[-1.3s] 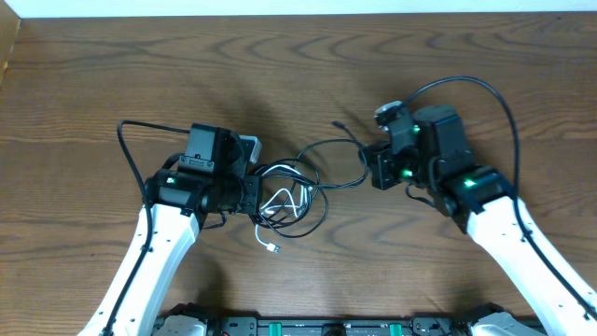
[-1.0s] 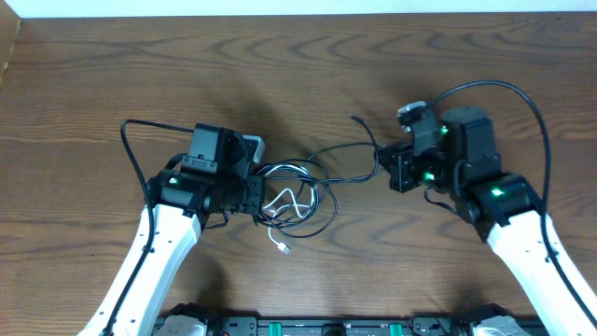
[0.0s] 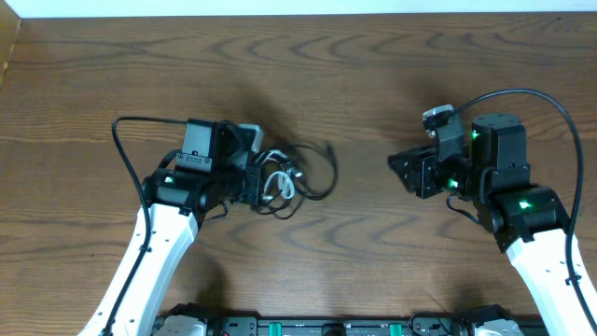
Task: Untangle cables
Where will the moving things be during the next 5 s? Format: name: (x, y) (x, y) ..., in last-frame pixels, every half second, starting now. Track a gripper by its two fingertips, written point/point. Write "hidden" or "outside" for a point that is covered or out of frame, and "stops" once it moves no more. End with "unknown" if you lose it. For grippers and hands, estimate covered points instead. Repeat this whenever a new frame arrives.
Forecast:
black cable: (289, 177) (301, 172) (313, 167) (322, 163) (322, 163) (321, 163) (317, 161) (308, 157) (295, 153) (289, 150) (290, 139)
white cable: (278, 177) (285, 174) (293, 171) (299, 168) (299, 169) (299, 169) (291, 167) (281, 163) (274, 160) (273, 154) (274, 141)
robot's left gripper: (265, 177)/(266, 177) (280, 155)/(282, 156) (283, 162)/(284, 163) (287, 166)/(289, 167) (288, 166)/(289, 167) (288, 166)/(289, 167) (285, 164)/(286, 165) (264, 158)/(265, 158) (262, 157)/(264, 157) (259, 153)/(260, 153) (262, 137)/(263, 137)
robot's right gripper: (389, 159)/(408, 154) (383, 162)/(407, 154) (383, 152)/(405, 144) (386, 144)/(402, 138) (388, 143)/(399, 142) (386, 146)/(387, 146) (382, 140)/(382, 140) (370, 138)/(370, 138) (357, 147)/(357, 147) (333, 188)/(333, 188) (333, 209)/(336, 204)

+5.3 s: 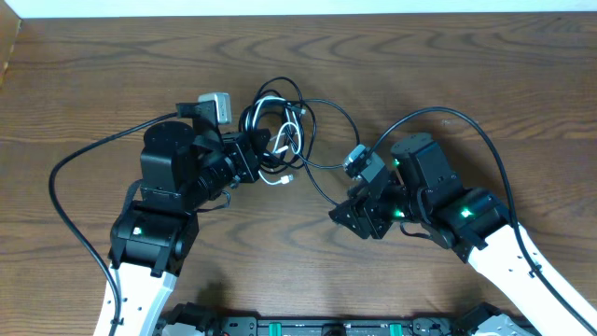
black cable: (290, 133) (300, 150) (309, 162) (318, 172) (330, 186) (340, 195) (349, 192) (356, 189) (361, 187) (366, 186) (369, 186)
white cable: (275, 133) (283, 153) (290, 167) (298, 174) (308, 183) (318, 194) stops
robot's left gripper: (267, 132)/(268, 132) (279, 155)/(281, 155) (280, 162)/(282, 163) (286, 170)/(287, 172) (300, 183)/(301, 185) (309, 193)/(310, 195) stops
robot's right gripper: (331, 214)/(346, 197) (329, 199)/(355, 174) (336, 187)/(370, 151) (357, 173)/(397, 142) (364, 174)/(404, 144) (371, 171)/(409, 144) (414, 157)/(459, 144) (451, 159)/(499, 158) (471, 164)/(520, 169) (484, 171)/(533, 180) (492, 176)/(542, 188)

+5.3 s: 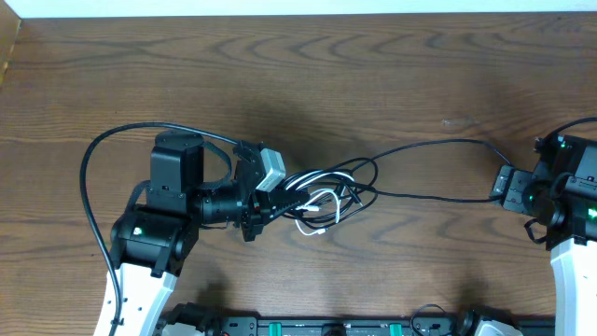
black cable: (369, 187) (365, 185) (361, 187) (368, 200) (370, 203) (368, 205) (368, 207) (349, 206) (340, 214) (332, 207) (275, 207)
white cable: (318, 198) (315, 196) (311, 196) (321, 208) (325, 213) (326, 215) (330, 218) (328, 210) (326, 208) (309, 195) (243, 201)
robot's left gripper: (308, 194)/(308, 196) (306, 192)/(307, 194) (299, 192)/(300, 193) (308, 207)/(309, 209) (313, 219)/(313, 221) (315, 216)/(315, 218) (316, 219)/(316, 221) (317, 212)/(317, 214) (316, 208)/(316, 210) (305, 192)/(306, 193) (251, 175)/(253, 176)
robot's right gripper: (498, 180)/(546, 194) (492, 184)/(538, 199) (491, 186)/(538, 202) (492, 186)/(539, 202) (478, 174)/(520, 189) (487, 182)/(495, 185) (486, 186)/(516, 196) (472, 180)/(510, 192) (444, 183)/(484, 173) (430, 190)/(465, 172) (429, 193)/(464, 176)

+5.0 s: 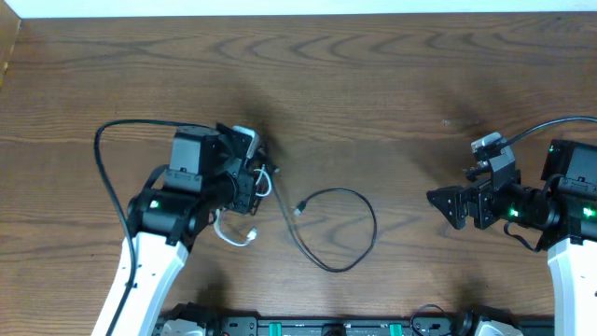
black cable: (275, 207) (271, 212) (269, 214) (269, 214) (269, 214) (269, 214) (269, 214) (269, 214) (263, 215) stops
white cable: (243, 201) (229, 209) (224, 213) (224, 214) (224, 214) (224, 214) (224, 214) (224, 214) (223, 214) (224, 213) (231, 204)
robot's left gripper: (251, 175)/(253, 176) (240, 177)/(254, 182) (235, 178)/(258, 185) (224, 185)/(251, 188) (218, 194)/(258, 185) (216, 203)/(253, 185) (213, 201)/(246, 179) (214, 205)/(244, 186) (227, 196)/(231, 193) (228, 196)/(229, 195) (226, 174)/(228, 173)

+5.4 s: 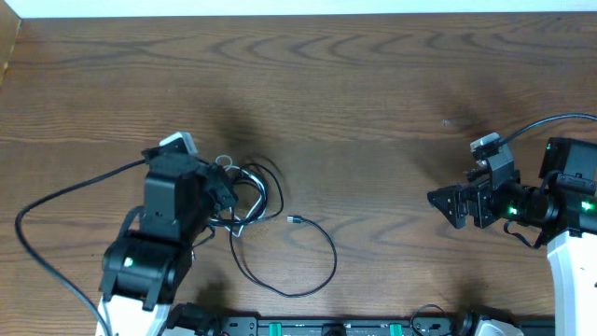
black cable: (262, 217) (262, 214) (262, 216) (262, 218) (262, 218) (261, 211) (260, 204) (260, 195) (268, 192) stops
white cable: (237, 197) (238, 201) (239, 204) (238, 208) (236, 212) (236, 215) (235, 217) (235, 215) (246, 212) stops
robot's left gripper: (221, 170)/(222, 169) (230, 172)/(232, 172) (230, 176)/(232, 175) (230, 178)/(232, 177) (230, 180)/(232, 179) (244, 169)/(246, 169) (270, 146)/(272, 146) (294, 111)/(295, 112) (298, 97)/(300, 98) stops
robot's right gripper: (430, 194)/(465, 178) (430, 194)/(465, 178) (430, 194)/(465, 178) (430, 194)/(465, 178) (430, 194)/(465, 178) (430, 194)/(465, 178) (430, 194)/(465, 178) (430, 194)/(465, 178) (427, 194)/(461, 177) (391, 199)/(408, 160) (338, 176)/(352, 139)

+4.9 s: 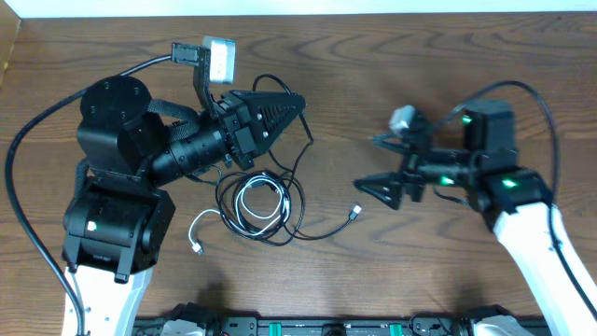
black cable: (270, 191) (270, 191) (268, 191) (272, 189) (300, 182) (327, 176) (348, 169) (361, 162) (368, 160) (379, 156) (388, 152)
white cable: (249, 210) (249, 210) (249, 209) (253, 208) (275, 201) (297, 195) (320, 188) (345, 180) (356, 178) (366, 176) (375, 174)
robot's left gripper: (300, 99)/(301, 100) (300, 100)/(301, 100) (298, 98)/(300, 99) (256, 94)/(266, 93) (230, 140)/(257, 133) (234, 162)/(260, 154) (236, 167)/(262, 159) (256, 175)/(283, 169) (276, 176)/(306, 173) (299, 173)/(339, 177) (322, 182)/(362, 191)
robot's right gripper: (353, 180)/(369, 143) (285, 177)/(298, 142) (274, 169)/(276, 165) (282, 164)/(282, 164) (319, 129)/(319, 129) (345, 114)/(345, 114) (384, 93)/(384, 93) (405, 75)/(405, 75) (412, 69)/(412, 69) (435, 58)/(435, 58) (449, 53)/(449, 53)

